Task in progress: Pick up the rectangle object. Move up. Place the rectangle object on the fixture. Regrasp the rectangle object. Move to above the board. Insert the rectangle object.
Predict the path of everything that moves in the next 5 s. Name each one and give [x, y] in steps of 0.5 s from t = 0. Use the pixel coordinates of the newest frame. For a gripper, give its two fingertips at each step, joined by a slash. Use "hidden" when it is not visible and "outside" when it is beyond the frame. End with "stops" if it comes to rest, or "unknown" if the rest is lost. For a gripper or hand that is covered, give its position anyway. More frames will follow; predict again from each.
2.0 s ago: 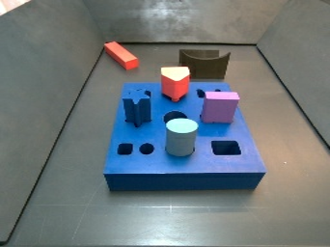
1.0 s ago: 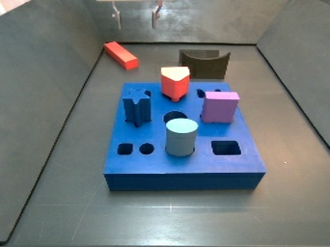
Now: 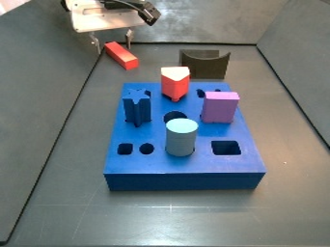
red rectangular block: [122, 55] [122, 55] [122, 55] [122, 55] [122, 55] [122, 55] [121, 55] [121, 54] [121, 50] [121, 40] [121, 31]
gripper: [127, 49]/[102, 53] [129, 48]/[103, 52] [131, 49]/[106, 54] [134, 53]/[109, 58] [134, 56]/[110, 61] [134, 56]/[110, 61] [127, 57]/[116, 59] [127, 55]/[116, 57] [127, 52]/[115, 54] [126, 41]/[114, 44] [126, 34]/[114, 36]

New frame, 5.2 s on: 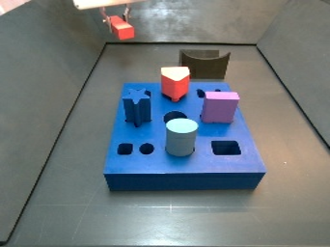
red rectangular block: [122, 27] [121, 19] [119, 7] [119, 0] hidden hidden hidden hidden [174, 0] [186, 2] [198, 2]
gripper: [126, 30]/[114, 32] [125, 21]/[112, 23] [123, 9]/[110, 11] outside outside outside outside outside/[157, 0] [184, 4]/[168, 5] [196, 5]/[180, 6] [209, 6]/[193, 6]

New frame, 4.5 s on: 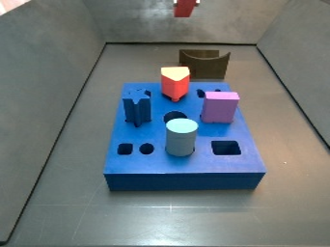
red rectangular block: [186, 2] [198, 2] [207, 5] [207, 22] [206, 44] [207, 51] stops
gripper: [196, 5]/[180, 6] [209, 6]/[193, 6] [218, 7]/[202, 7] [213, 33]/[199, 33] [212, 55]/[199, 55] [219, 58]/[193, 57] [225, 42]/[193, 41] [231, 18]/[196, 17] outside outside outside

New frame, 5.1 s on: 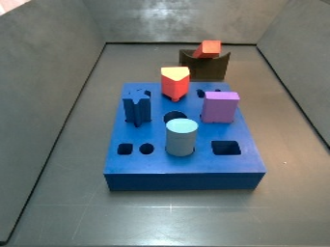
red rectangular block: [206, 53] [206, 53] [206, 53] [206, 53] [206, 53] [206, 53] [207, 51] [211, 43] [219, 16] [223, 0] hidden
gripper: outside outside outside outside outside [230, 22]/[195, 22] [226, 46]/[193, 46] [221, 41]/[206, 41] [230, 12]/[214, 12] outside outside

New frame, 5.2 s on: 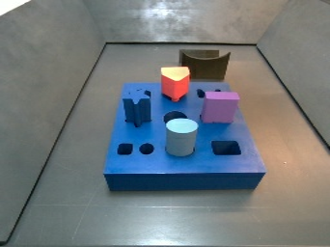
red rectangular block: hidden [192, 0] [168, 1] [164, 4] [169, 6] [192, 23] [217, 53] [235, 84] [252, 100] [244, 105] [237, 105]
gripper: outside outside outside outside outside outside [235, 25]/[203, 23] [252, 65]/[222, 64] [270, 80]/[240, 80] [262, 86]/[231, 86] [254, 85]/[223, 85]

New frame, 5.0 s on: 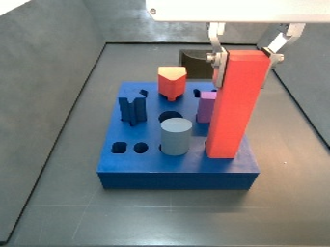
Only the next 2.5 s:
red rectangular block: [237, 105] [234, 104] [232, 102] [231, 103] [228, 106] [220, 113]
blue board with holes: [177, 134] [176, 134] [175, 134] [174, 134] [172, 133] [167, 133]
blue star peg: [133, 106] [131, 106] [130, 106] [130, 106] [128, 106] [125, 104]
purple block peg: [215, 107] [214, 107] [213, 107] [213, 107] [211, 107] [207, 107]
light blue oval peg: [176, 137] [174, 136] [173, 136] [173, 136] [170, 136] [164, 135]
gripper: [254, 85]/[223, 85] [249, 82]/[219, 82] [248, 80]/[218, 80] [247, 82]/[217, 83] [242, 80]/[213, 81] [234, 92]/[206, 92]

